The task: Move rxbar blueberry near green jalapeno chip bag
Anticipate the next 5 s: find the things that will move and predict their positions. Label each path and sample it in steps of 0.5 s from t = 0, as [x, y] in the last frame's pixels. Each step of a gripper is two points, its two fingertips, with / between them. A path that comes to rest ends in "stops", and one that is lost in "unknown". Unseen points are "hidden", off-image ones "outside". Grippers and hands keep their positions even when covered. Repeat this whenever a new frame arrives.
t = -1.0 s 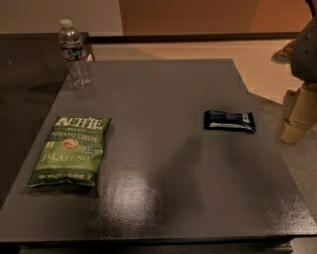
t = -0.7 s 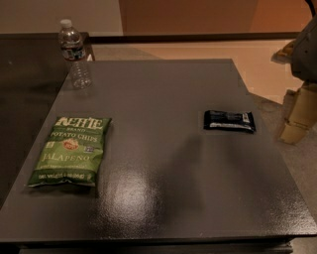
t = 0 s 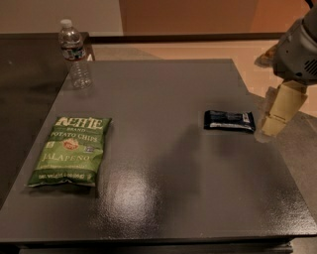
dark blue snack bar: [229, 122] [229, 122] [229, 122] [229, 122] [229, 122] [229, 122] [229, 122] [229, 122] [227, 125] [224, 123] [210, 116]
robot gripper: [261, 139]/[256, 63] [249, 140]/[247, 70] [237, 141]/[237, 77] [236, 142]/[235, 83] [233, 145]/[232, 89] [230, 146]/[229, 95] [226, 145]/[226, 101] [223, 134]/[224, 110] [223, 129]/[223, 114] [220, 126]/[220, 112] [207, 119]/[207, 105]

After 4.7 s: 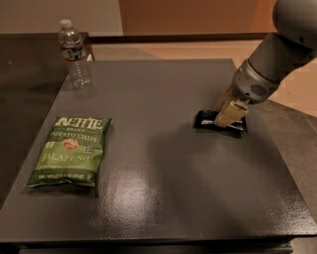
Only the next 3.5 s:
dark blue snack bar: [221, 122] [204, 114] [183, 109] [160, 110] [140, 116] [134, 124] [127, 133] [123, 138]
robot gripper: [217, 124]/[218, 110] [201, 117]/[201, 103] [179, 113]/[180, 99] [156, 113]/[157, 99] [135, 120]/[136, 105] [129, 128]/[130, 114] [123, 137]/[125, 123] [119, 143]/[121, 128]

